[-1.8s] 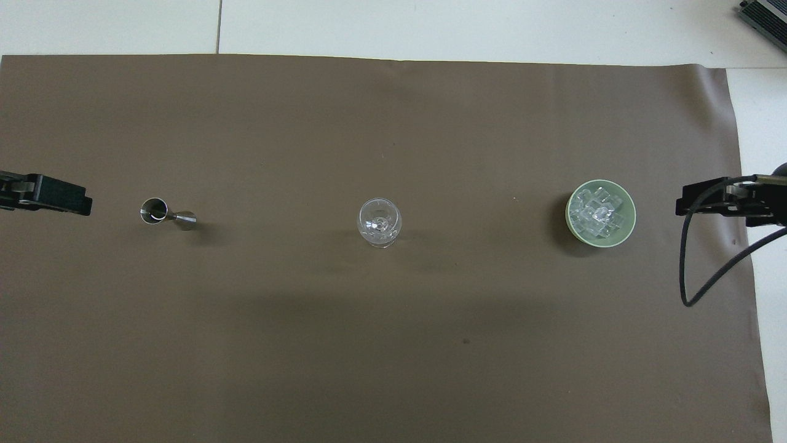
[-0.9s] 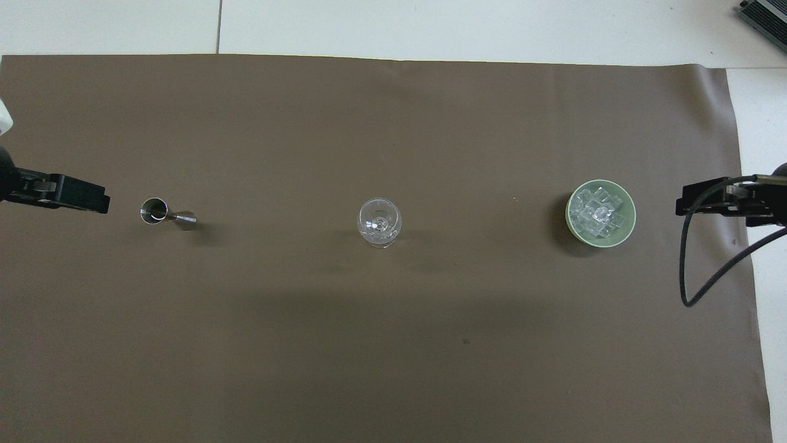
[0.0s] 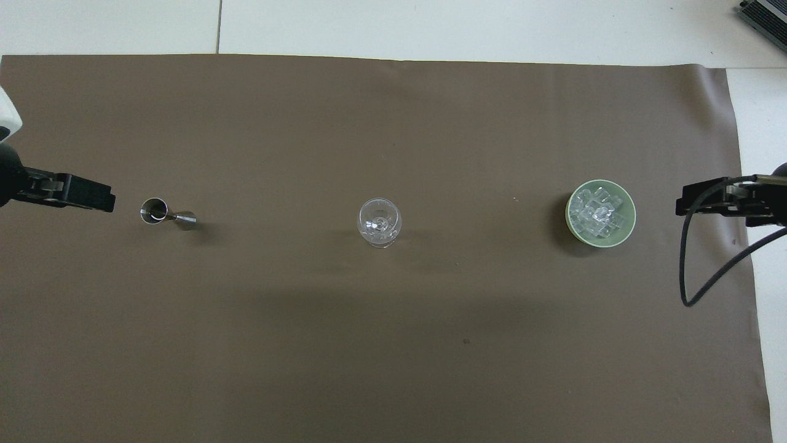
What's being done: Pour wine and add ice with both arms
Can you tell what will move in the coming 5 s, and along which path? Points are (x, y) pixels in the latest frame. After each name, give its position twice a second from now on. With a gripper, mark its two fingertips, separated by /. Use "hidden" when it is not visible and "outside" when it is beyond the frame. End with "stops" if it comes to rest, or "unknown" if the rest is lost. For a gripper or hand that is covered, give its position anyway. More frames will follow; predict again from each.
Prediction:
robot's left gripper: (107, 202)/(37, 195) (101, 197)/(31, 191) (70, 192)/outside (76, 193)/(5, 190) stops

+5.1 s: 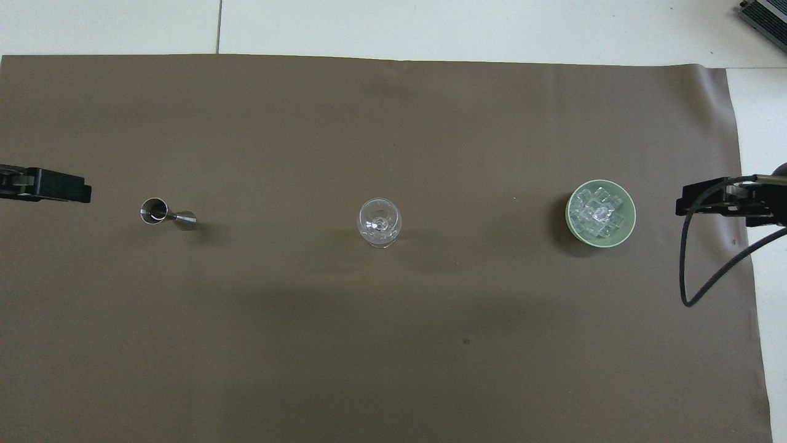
robot's left gripper: (83, 193)/(13, 190) (94, 194)/(24, 189) (90, 193)/(20, 189) (93, 197)/(24, 193) (89, 196)/(19, 192) (91, 180)/(22, 176) (90, 185)/(20, 180) (94, 194)/(25, 190) (97, 190)/(28, 186) (98, 173)/(30, 169) (108, 141)/(42, 137)

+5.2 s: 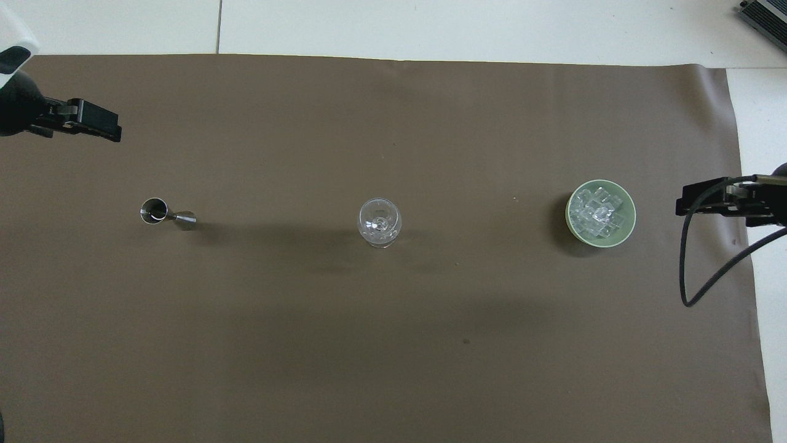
robot's left gripper: (115, 133)/(51, 129) (128, 134)/(67, 130) (143, 144)/(87, 144) (137, 139)/(89, 154) (144, 135)/(108, 167) (125, 129)/(105, 174) (126, 136)/(116, 186) (107, 127)/(113, 181) (98, 152)/(107, 203) (104, 186)/(111, 233) (125, 196)/(136, 240)

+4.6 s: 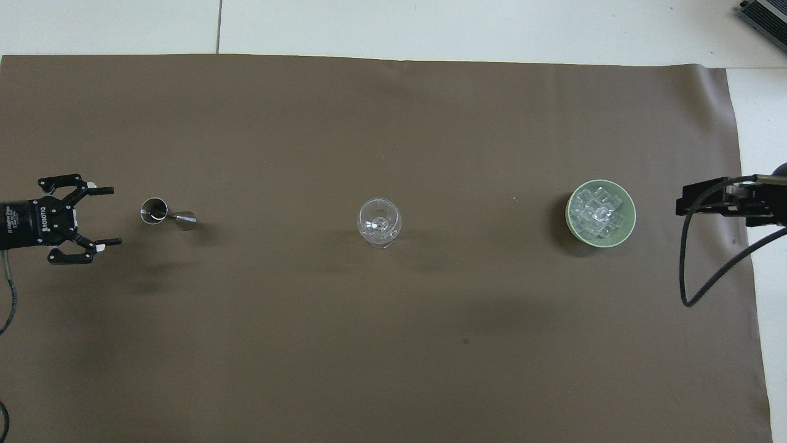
robot's left gripper: (112, 191)/(119, 238) (129, 199)/(140, 242) (149, 197)/(162, 239) (150, 196)/(164, 238) (154, 195)/(170, 235) (164, 197)/(183, 235) (165, 196)/(186, 232) (163, 193)/(185, 227) (165, 193)/(184, 222) (170, 198)/(181, 213) (168, 201)/(174, 209)

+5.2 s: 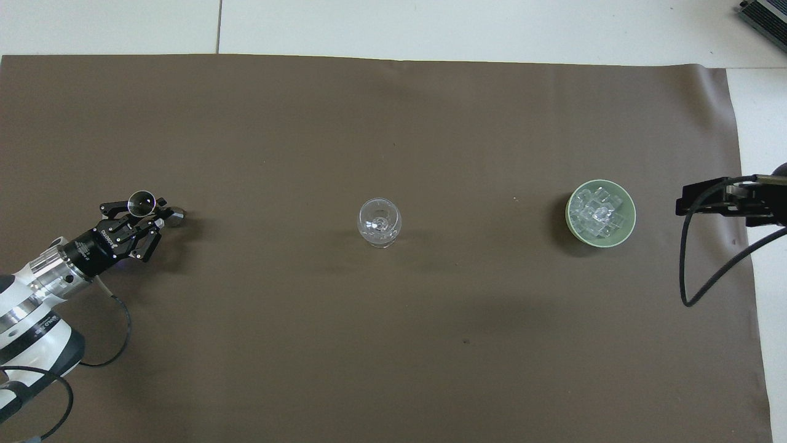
steel jigger: (156, 209) (143, 200) (129, 175) (164, 139) (208, 108) (243, 99) (270, 104) (305, 127) (332, 156) (346, 178) (351, 190)
robot's left gripper: (164, 200)/(170, 208) (152, 191)/(158, 199) (134, 164)/(140, 173) (173, 134)/(179, 143) (217, 95)/(224, 105) (271, 95)/(278, 107) (285, 97)/(292, 110) (308, 122)/(313, 136) (331, 146)/(334, 160) (348, 167)/(349, 180) (348, 174)/(347, 187)

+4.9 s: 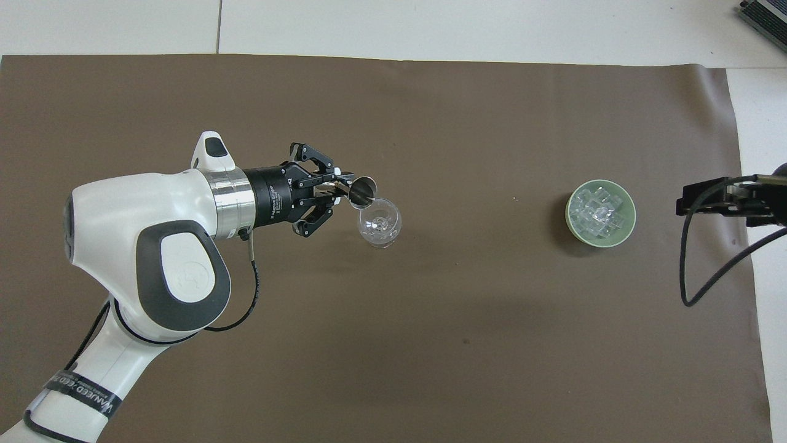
steel jigger: (352, 190) (349, 191) (356, 194) (353, 191) (352, 189) (350, 187) (347, 184) (344, 180) (344, 173) (346, 169) (350, 169)
robot's left gripper: (349, 173)/(349, 186) (345, 173)/(344, 185) (353, 176)/(351, 188) (348, 172)/(345, 184) (348, 168)/(346, 179) (348, 168)/(345, 178) (348, 168)/(344, 178) (349, 168)/(343, 177) (348, 157)/(343, 166) (354, 155)/(347, 163) (357, 156)/(349, 163)

